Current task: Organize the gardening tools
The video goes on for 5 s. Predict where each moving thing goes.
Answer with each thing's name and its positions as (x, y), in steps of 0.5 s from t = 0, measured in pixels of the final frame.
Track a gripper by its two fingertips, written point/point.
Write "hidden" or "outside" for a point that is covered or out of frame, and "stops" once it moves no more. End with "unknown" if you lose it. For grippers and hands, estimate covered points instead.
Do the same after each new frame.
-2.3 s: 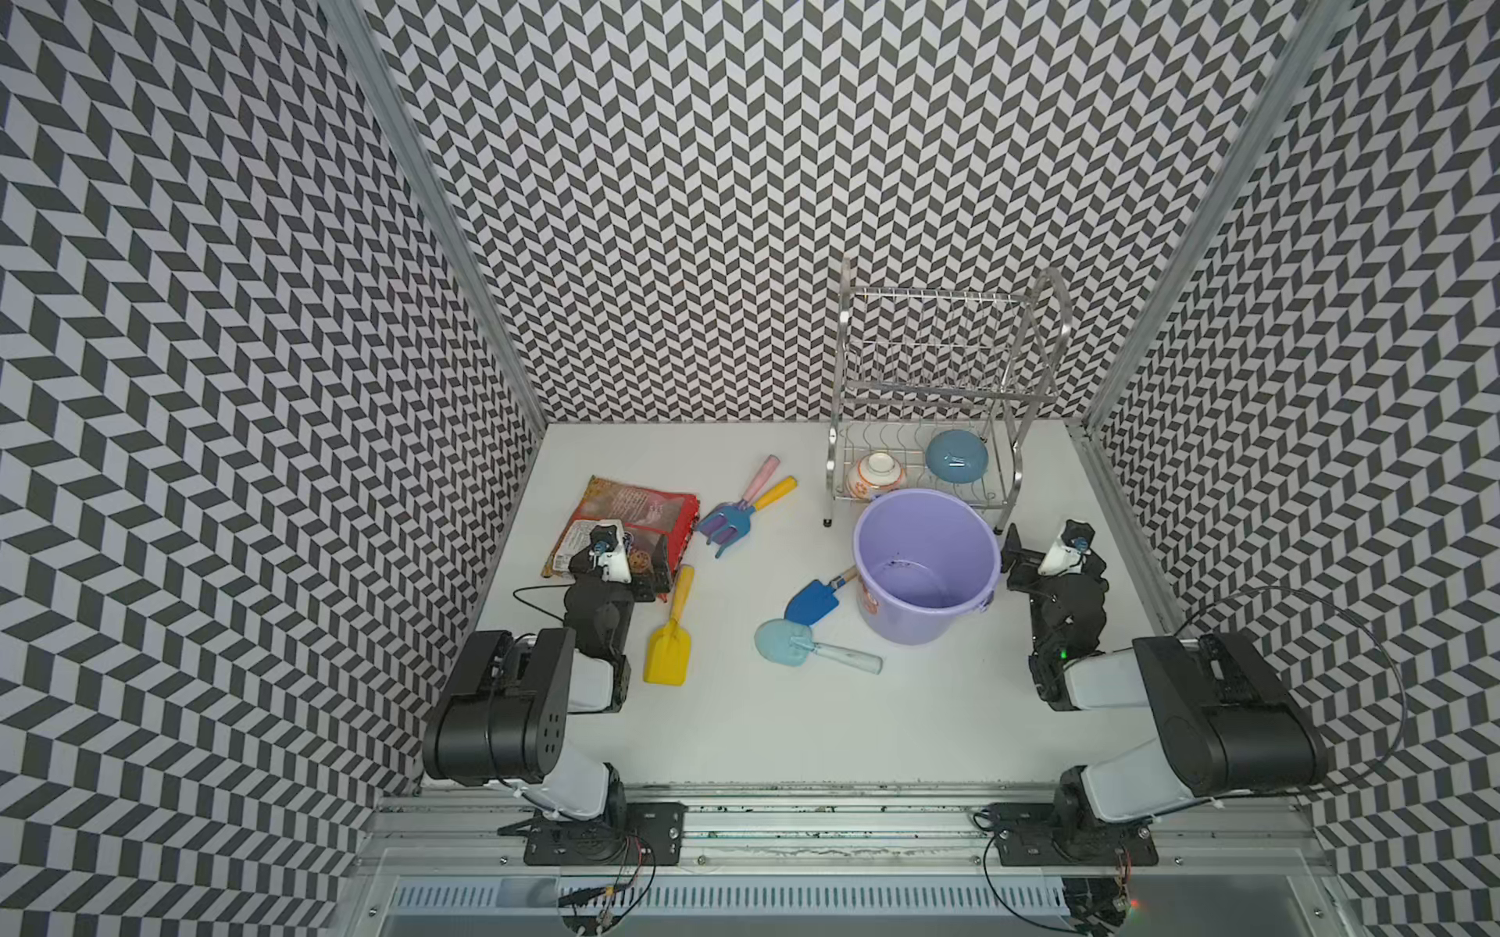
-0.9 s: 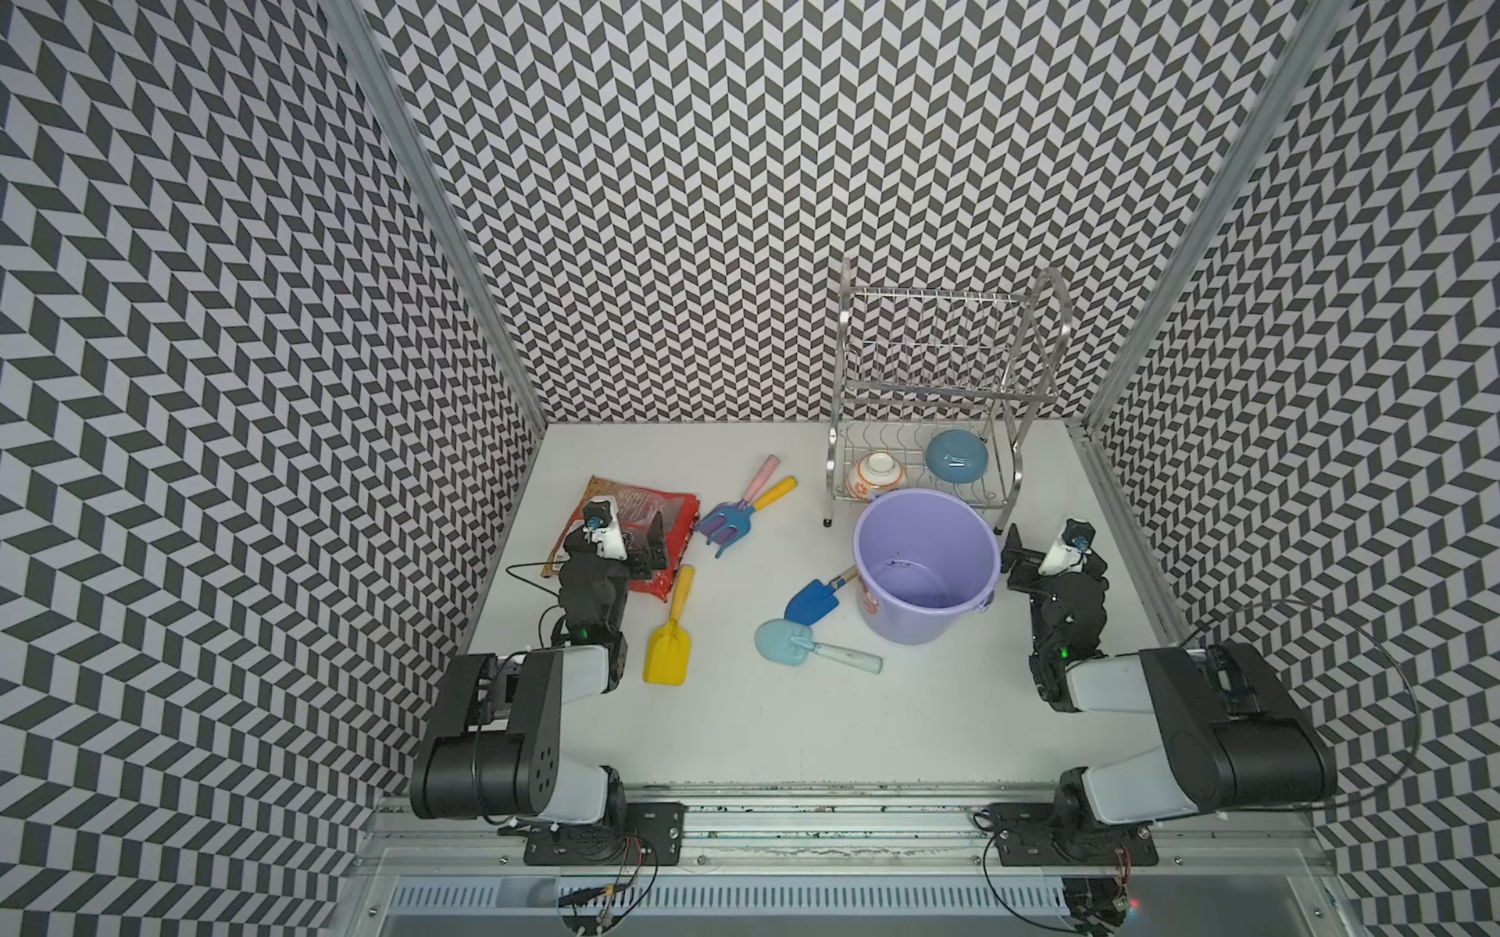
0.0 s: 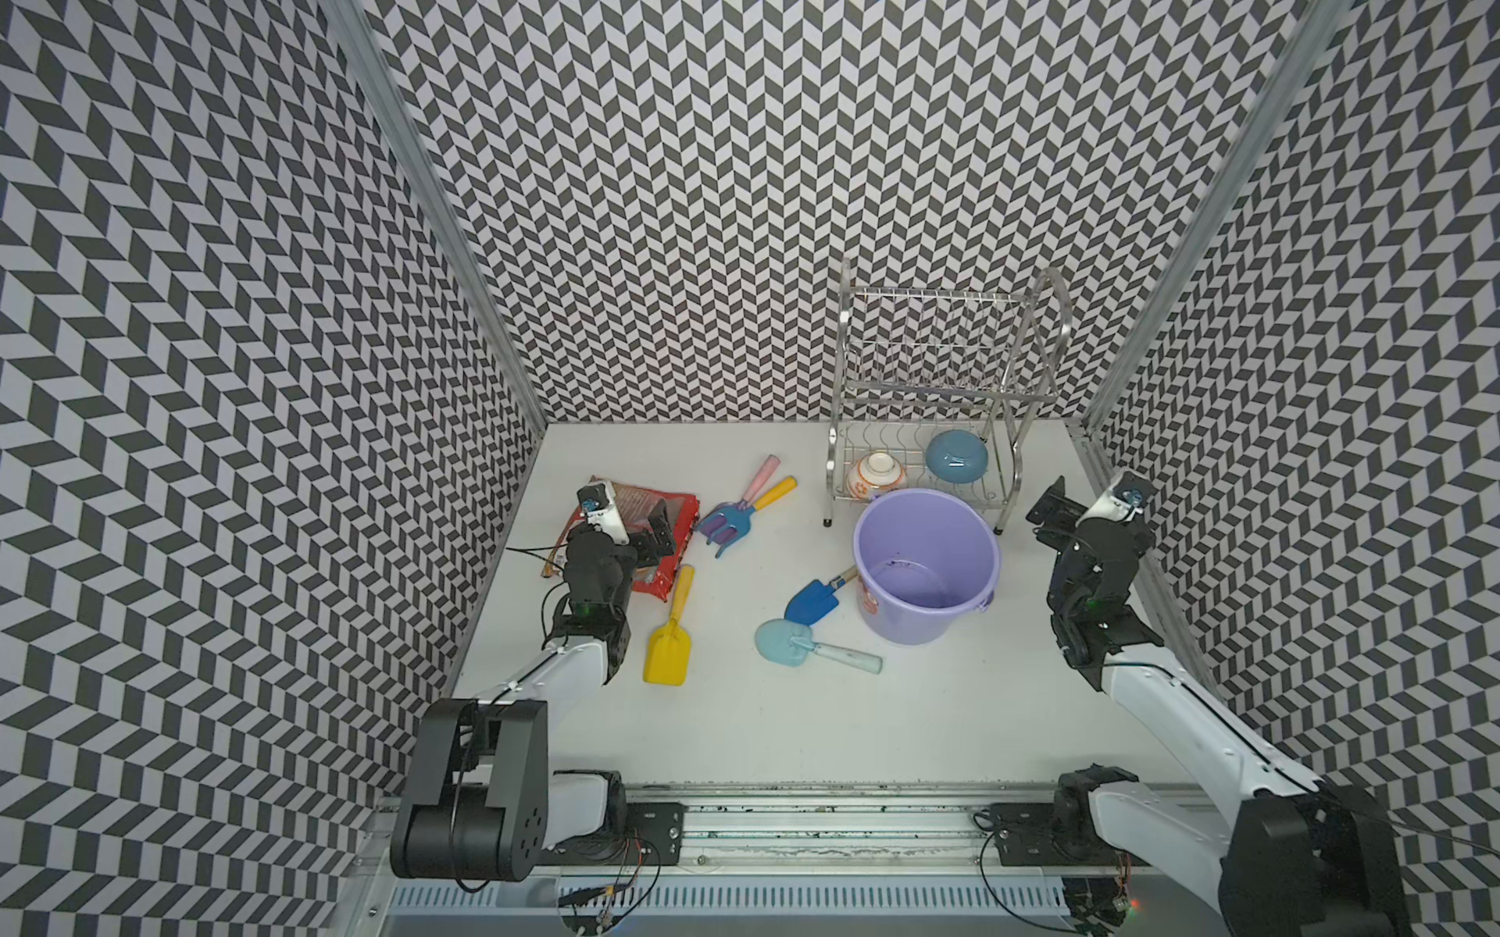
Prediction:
light blue trowel: (813, 647) (813, 647) (813, 647) (813, 647) (813, 647) (813, 647) (812, 645) (806, 637) (794, 625) (811, 563) (862, 521)
robot's left gripper: (602, 514)/(661, 504) (595, 519)/(654, 504) (589, 518)/(648, 500) (588, 521)/(646, 501) (586, 521)/(644, 501) (585, 522)/(643, 501) (583, 522)/(642, 501) (583, 525)/(641, 503) (582, 525)/(639, 501) (606, 478)/(658, 458) (703, 418)/(742, 418)
robot's right gripper: (1057, 480)/(1123, 508) (956, 461)/(1020, 462) (806, 573)/(855, 532) (780, 673)/(813, 624) (813, 669)/(845, 629) (815, 671)/(842, 637) (820, 662)/(840, 637) (805, 659)/(815, 647) (792, 647)/(797, 641) (798, 571)/(805, 565) (856, 527)/(866, 524)

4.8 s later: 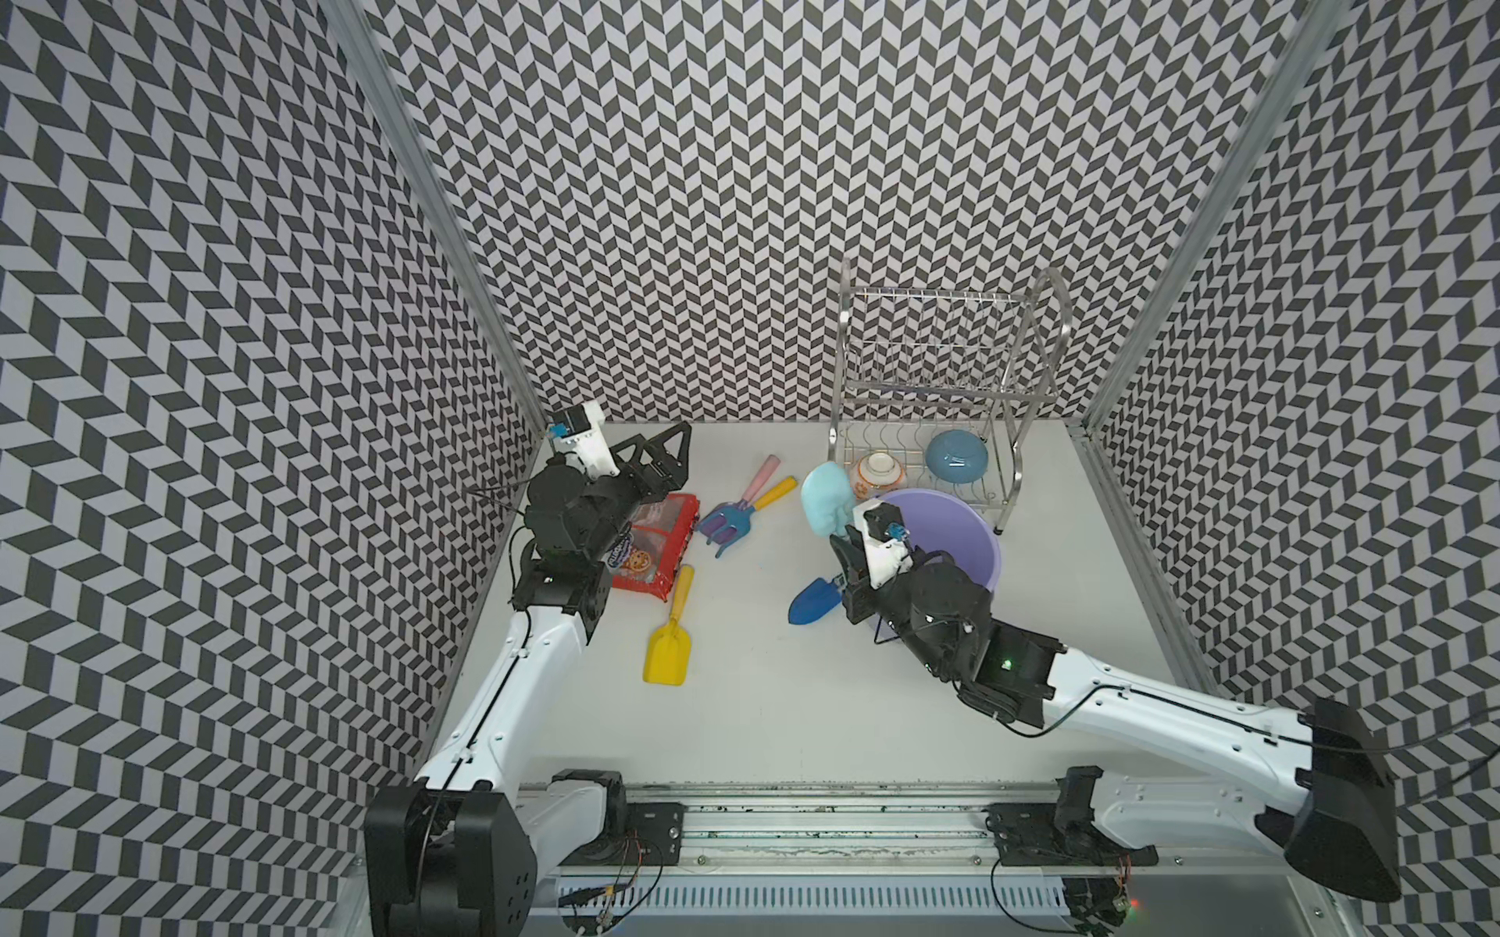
light blue trowel: (841, 527) (893, 513) (930, 517) (938, 528) (934, 529) (930, 529) (926, 527) (914, 518) (893, 529) (893, 536) (917, 550)
robot's left gripper: (645, 438)/(689, 427) (787, 405)/(823, 417) (892, 441)/(922, 461) (901, 440)/(930, 460) (922, 462)/(944, 485) (921, 459)/(941, 478) (933, 484)/(934, 485) (925, 477)/(925, 478) (911, 497)/(911, 498) (904, 502)/(918, 512) (890, 488)/(919, 505)
robot's right gripper: (833, 538)/(841, 533) (886, 518)/(895, 515) (922, 517)/(931, 515) (931, 526)/(941, 524) (922, 528)/(931, 525) (923, 525)/(933, 522) (917, 527)/(926, 524) (928, 527)/(980, 518) (970, 512)/(1043, 521) (966, 514)/(1039, 525) (957, 516)/(1029, 525)

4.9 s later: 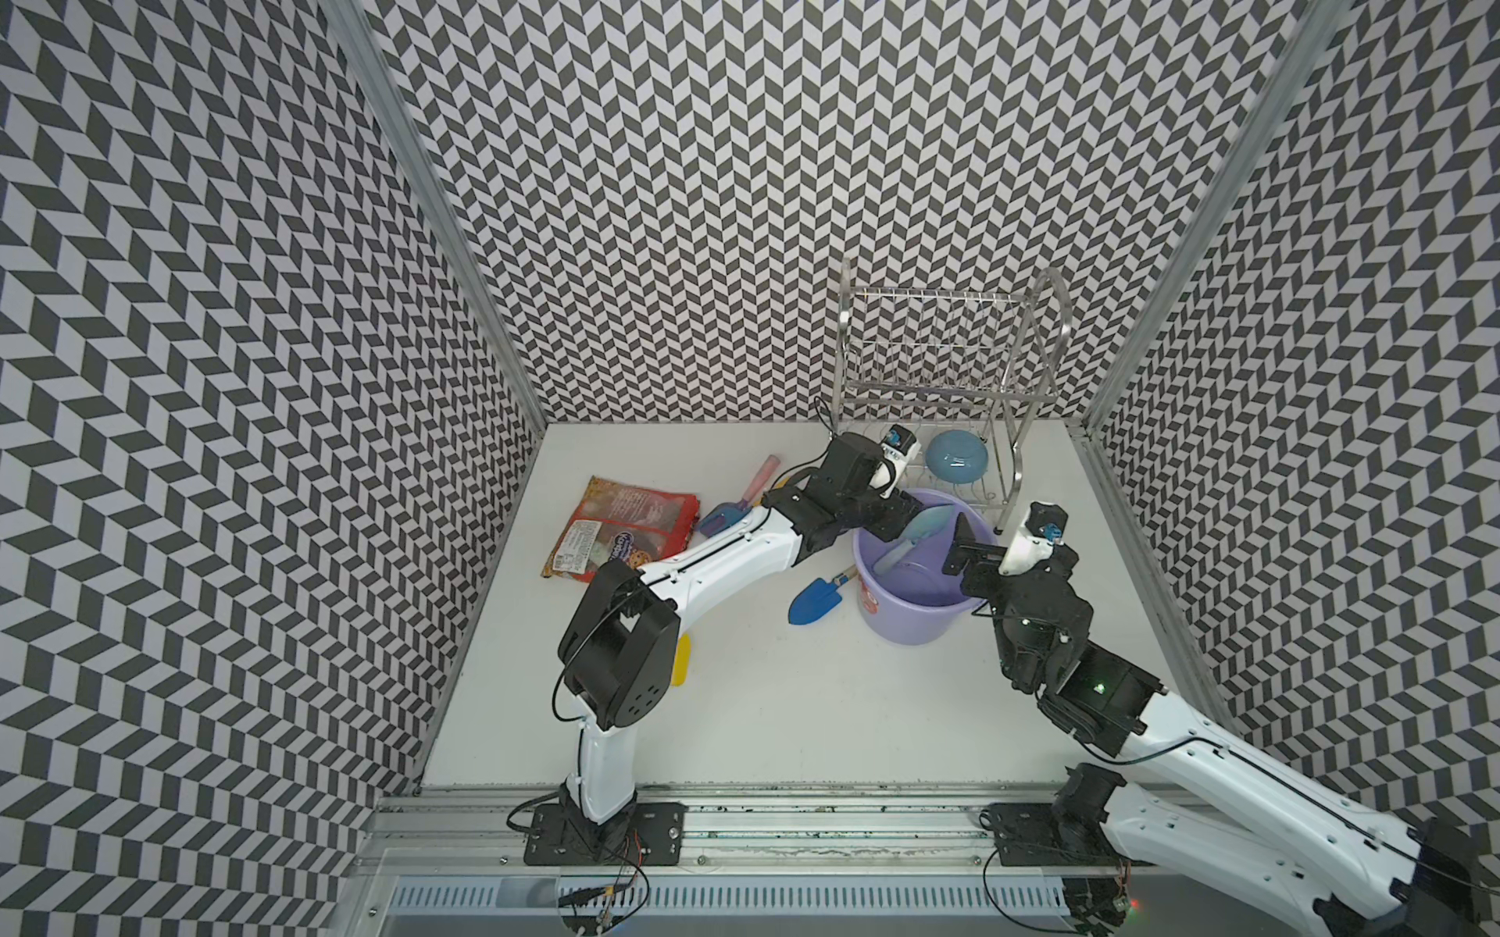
light blue trowel: (914, 541) (930, 588) hidden (935, 581) (940, 579) (940, 579) (940, 579) (952, 574) stops
dark blue trowel with wooden handle: (825, 593) (825, 593) (825, 593) (825, 593) hidden (825, 593) (825, 593) (823, 593) (807, 590) (791, 588) (776, 586)
robot's left gripper: (896, 491)/(920, 506) (834, 452)/(884, 475) (732, 504)/(786, 503) (651, 517)/(698, 492) (637, 513)/(682, 486) stops
robot's right gripper: (961, 516)/(1033, 526) (941, 504)/(1013, 508) (853, 532)/(916, 508) (796, 582)/(828, 554) (812, 596)/(825, 584) (836, 595)/(848, 584) (840, 599)/(852, 588) (853, 583)/(865, 574) (820, 593)/(836, 580) (762, 567)/(800, 534) (762, 561)/(802, 529)

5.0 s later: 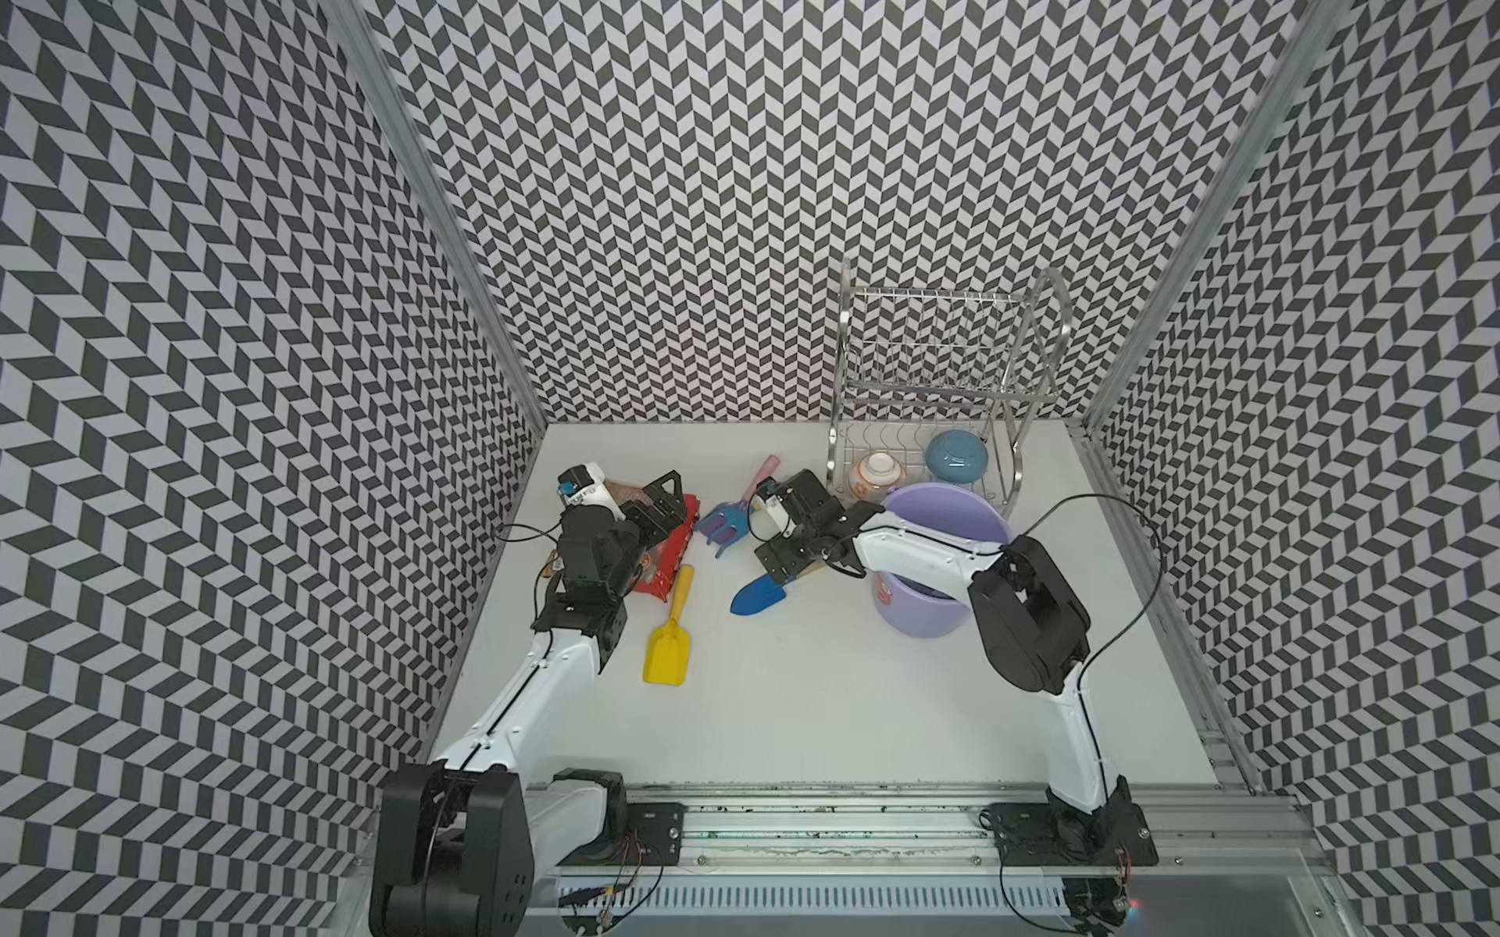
dark blue trowel with wooden handle: (776, 586) (780, 595) (784, 605) (789, 617) (795, 617) (807, 563) (844, 518) (867, 506) (888, 496) (905, 490) (922, 484)
robot's left gripper: (633, 504)/(675, 476) (633, 504)/(676, 476) (632, 503)/(675, 476) (632, 503)/(675, 476) (632, 506)/(676, 478) (673, 474)/(715, 456) (770, 459)/(803, 462) (836, 466)/(862, 474) (865, 451)/(879, 456) (894, 446)/(894, 446) (929, 438)/(929, 438)
robot's right gripper: (762, 561)/(802, 529) (754, 585)/(791, 552) (768, 609)/(801, 580) (787, 645)/(809, 623) (803, 639)/(808, 634) (810, 573)/(817, 568) (844, 536)/(852, 532) (869, 525)/(878, 522) (878, 526)/(887, 522) (871, 526)/(927, 508) (939, 512)/(1011, 514)

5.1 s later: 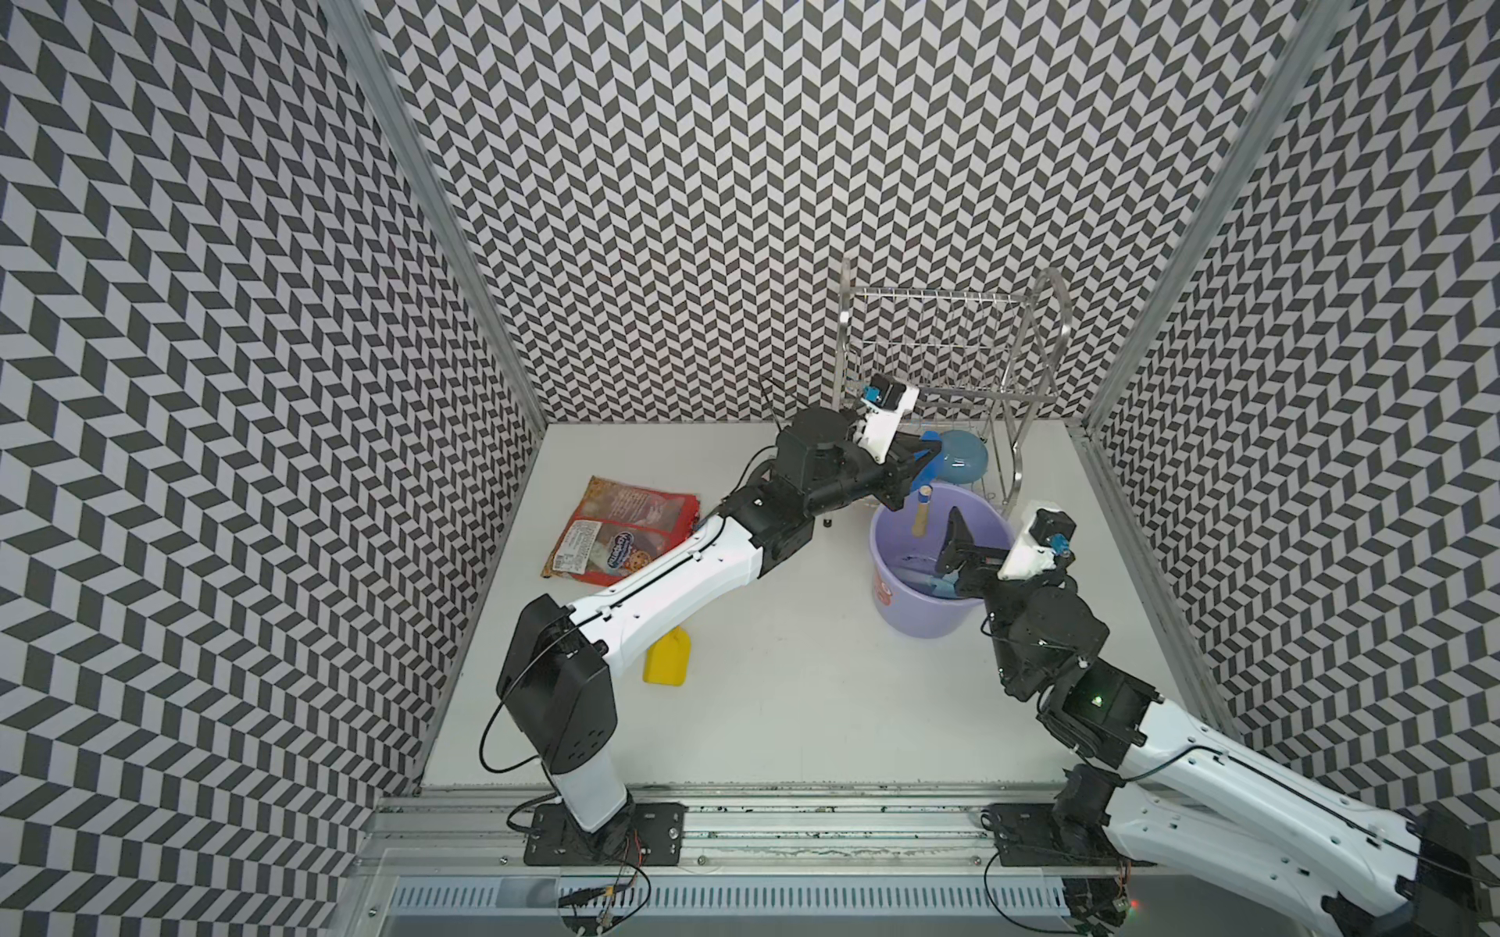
dark blue trowel with wooden handle: (926, 483) (912, 520) (910, 543) (926, 565) stops
yellow plastic shovel: (670, 632) (670, 632) (670, 632) (670, 632) (670, 632) (670, 632) (670, 632) (684, 635) (707, 639) (729, 643) (734, 644)
robot's left gripper: (937, 444)/(937, 445) (937, 481)/(938, 481) (925, 498)/(932, 504) (904, 476)/(944, 500) (815, 437)/(877, 453) (690, 499)/(745, 482) (657, 576)/(710, 551) (664, 604)/(716, 579) (717, 603)/(767, 585) (792, 591)/(835, 586) (693, 544)/(738, 523)
robot's right gripper: (952, 510)/(1024, 519) (974, 521)/(1044, 542) (987, 527)/(1058, 554) (999, 525)/(1065, 561) (963, 522)/(1031, 541) (914, 517)/(982, 516) (898, 513)/(966, 510) (892, 516)/(959, 511) (887, 510)/(954, 506) (875, 516)/(941, 507) (799, 592)/(845, 555)

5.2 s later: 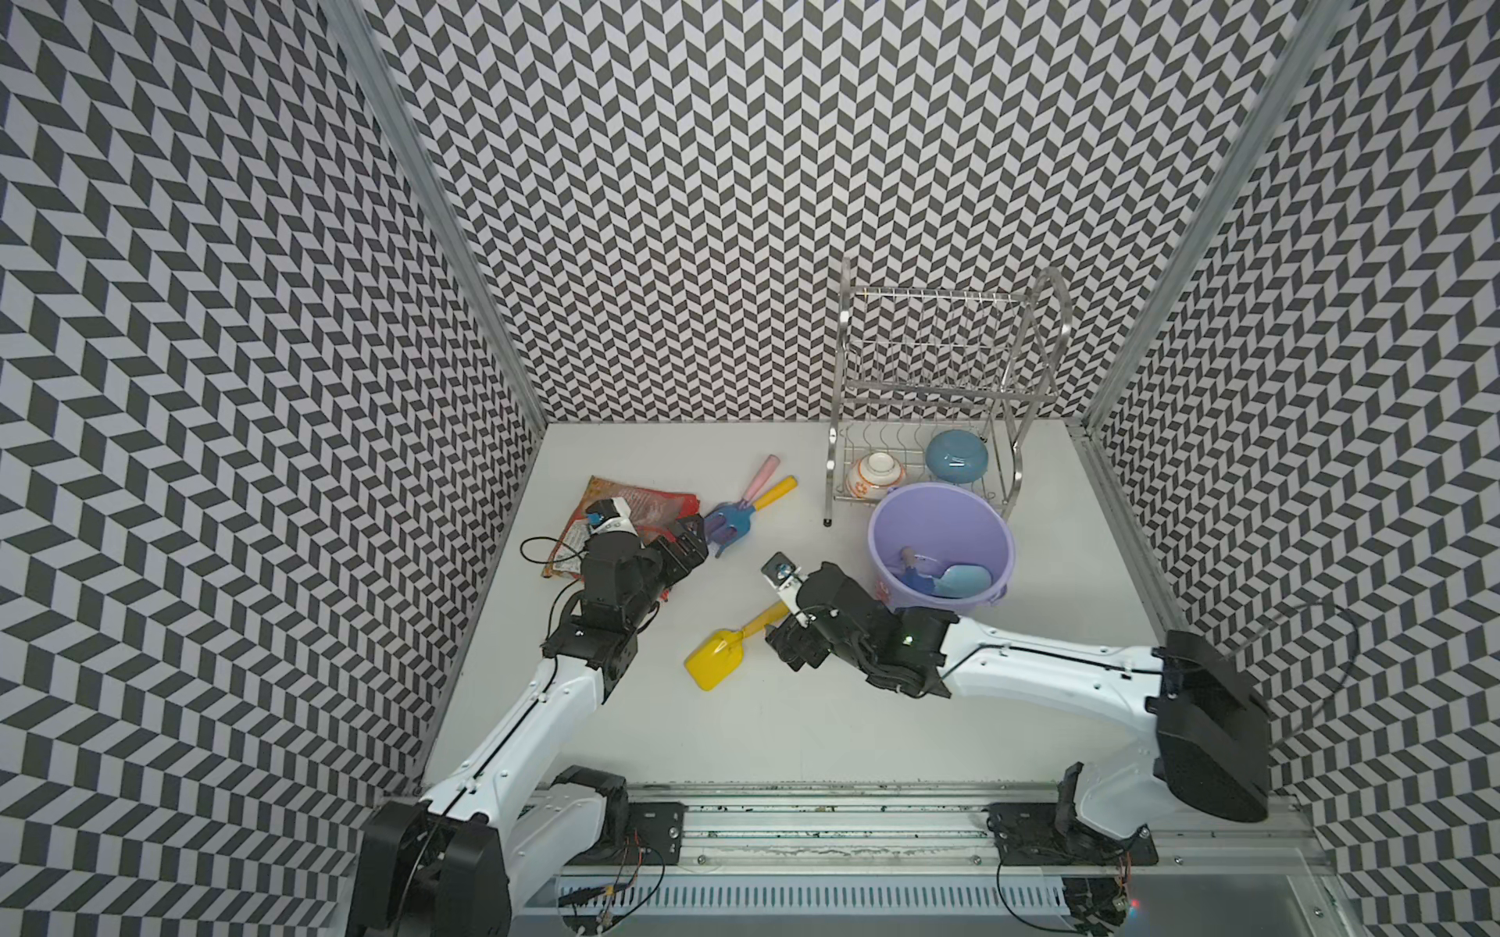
yellow plastic shovel: (734, 644) (732, 643) (725, 640) (711, 646) (710, 651) (716, 655) (722, 659) (757, 634) (796, 574) (824, 535) (827, 536)
robot's left gripper: (656, 549)/(701, 520) (620, 555)/(660, 518) (616, 558)/(657, 520) (609, 557)/(650, 518) (608, 559)/(649, 520) (609, 559)/(650, 520) (610, 561)/(651, 521) (626, 552)/(668, 517) (702, 516)/(734, 500) (776, 516)/(797, 516) (815, 505)/(821, 506)
robot's right gripper: (769, 626)/(810, 580) (762, 662)/(790, 611) (735, 650)/(756, 602) (717, 645)/(722, 630) (718, 667)/(726, 633) (713, 651)/(723, 614) (718, 662)/(720, 651) (756, 628)/(761, 618) (800, 564)/(809, 557) (824, 547)/(834, 542) (827, 547)/(837, 541)

